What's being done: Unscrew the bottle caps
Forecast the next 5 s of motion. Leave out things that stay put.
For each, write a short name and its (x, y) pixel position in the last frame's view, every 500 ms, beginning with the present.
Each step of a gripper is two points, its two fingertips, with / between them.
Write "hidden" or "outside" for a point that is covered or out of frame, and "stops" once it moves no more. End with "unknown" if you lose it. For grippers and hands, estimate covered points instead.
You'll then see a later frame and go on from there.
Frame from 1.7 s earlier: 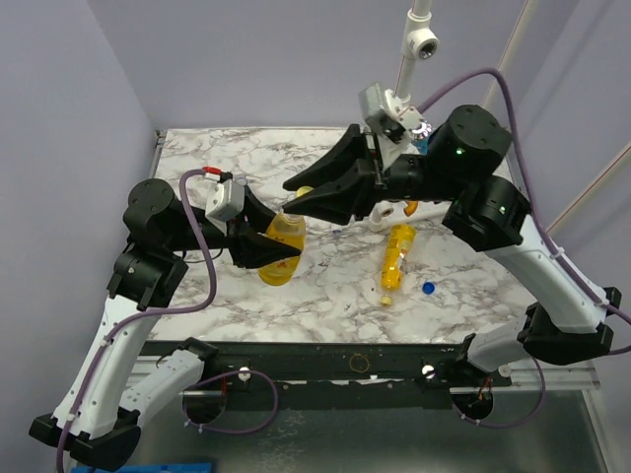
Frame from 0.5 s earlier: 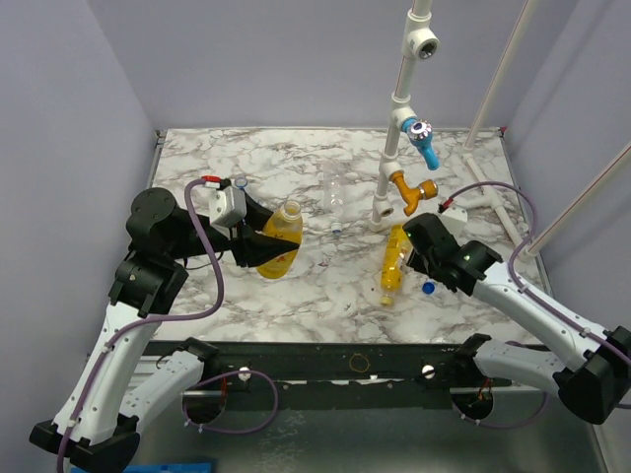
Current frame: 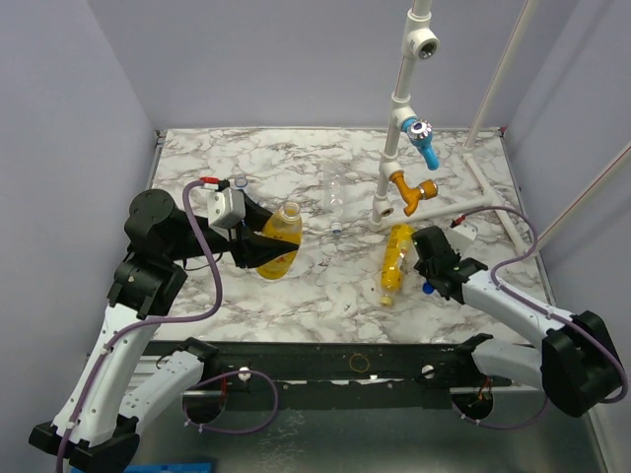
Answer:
orange juice bottle: (279, 241) (279, 242) (281, 246) (280, 247) (277, 246) (274, 245) (275, 237) (281, 219) (287, 200) stops
robot's left gripper: (296, 227)/(298, 244) (295, 228)/(298, 245) (296, 230)/(299, 247) (296, 232)/(300, 247) (289, 233)/(295, 247) (287, 234)/(293, 248) (274, 218)/(295, 253) (240, 205)/(271, 239) (238, 213)/(269, 249) (247, 216)/(274, 253) (255, 216)/(280, 253)
robot's right gripper: (426, 261)/(434, 266) (419, 252)/(437, 266) (400, 230)/(418, 230) (370, 255)/(383, 241) (304, 238)/(316, 212) (275, 221)/(281, 210) (275, 204)/(283, 195) (285, 180)/(295, 175) (277, 170)/(287, 166) (273, 173)/(302, 164) (269, 206)/(305, 187)

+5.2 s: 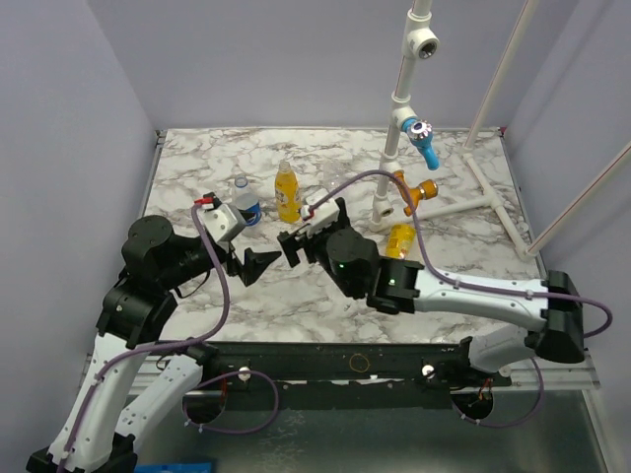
clear plastic bottle with blue-and-white cap: (334, 195) (334, 195) (334, 195) (333, 196) (331, 197) (329, 199) (327, 200) (325, 202) (323, 203) stops
robot's left gripper: (259, 216)/(282, 251) (296, 217)/(311, 243) (335, 222)/(354, 239) (327, 225)/(349, 234) (334, 221)/(348, 225) (322, 241)/(330, 244) (300, 259)/(304, 270) (269, 287)/(266, 300) (265, 276)/(260, 285) (266, 268)/(259, 275) (274, 247)/(267, 253)
robot's right gripper: (282, 230)/(317, 209) (353, 186)/(394, 169) (375, 174)/(418, 154) (394, 179)/(436, 157) (385, 185)/(426, 162) (366, 187)/(407, 162) (299, 233)/(326, 181) (301, 269)/(315, 215) (293, 274)/(305, 237) (286, 294)/(295, 266) (273, 291)/(279, 272)

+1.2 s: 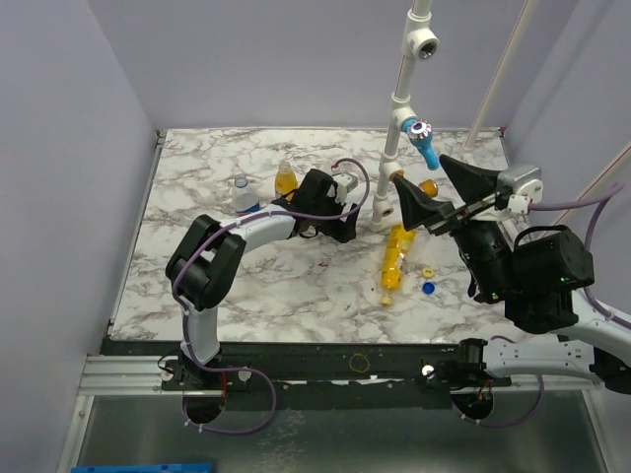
clear plastic bottle with blue-and-white cap: (334, 195) (332, 197) (330, 198) (328, 199) (326, 201) (324, 202) (322, 204) (320, 205) (318, 207) stops
robot's left gripper: (334, 222)/(355, 235) (327, 222)/(349, 231) (335, 225)/(342, 228) (322, 241)/(329, 246) (281, 279)/(281, 292) (268, 284)/(264, 296) (264, 275)/(258, 282) (269, 259)/(263, 265) (282, 230)/(265, 252) (250, 160)/(276, 207) (265, 160)/(299, 194)
robot's right gripper: (393, 174)/(436, 154) (389, 183)/(430, 160) (384, 185)/(425, 162) (341, 192)/(383, 159) (303, 253)/(320, 195) (293, 270)/(306, 224) (292, 290)/(303, 258) (275, 293)/(282, 266) (270, 279)/(277, 260) (272, 234)/(284, 212) (297, 159)/(317, 134)

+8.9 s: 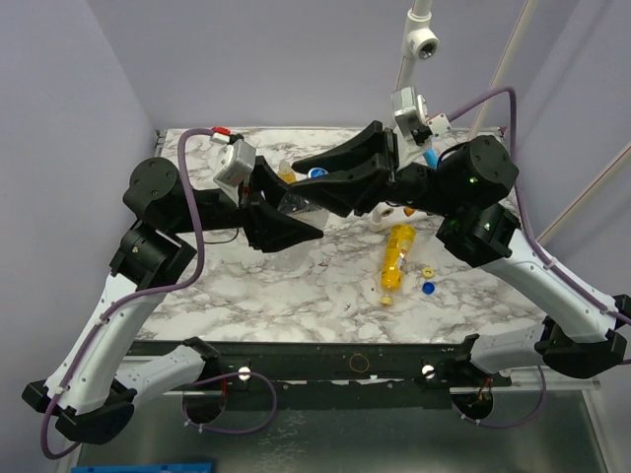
clear plastic bottle with blue-and-white cap: (299, 221) (298, 220) (297, 219) (296, 218) (295, 217) (294, 216) (294, 215) (293, 214) stops
robot's left gripper: (322, 210)/(323, 230) (321, 224)/(319, 244) (298, 170)/(310, 184) (296, 169)/(308, 184) (309, 188)/(317, 205) (318, 233)/(313, 254) (304, 180)/(313, 198) (292, 152)/(304, 168) (279, 179)/(292, 195) (278, 178)/(291, 193) (283, 175)/(296, 189)
robot's right gripper: (290, 185)/(291, 169) (288, 208)/(291, 158) (283, 137)/(305, 118) (279, 140)/(289, 133) (282, 160)/(288, 149) (294, 219)/(292, 182) (303, 151)/(339, 115) (310, 135)/(349, 115) (294, 157)/(318, 143) (268, 153)/(285, 143) (270, 150)/(285, 141)

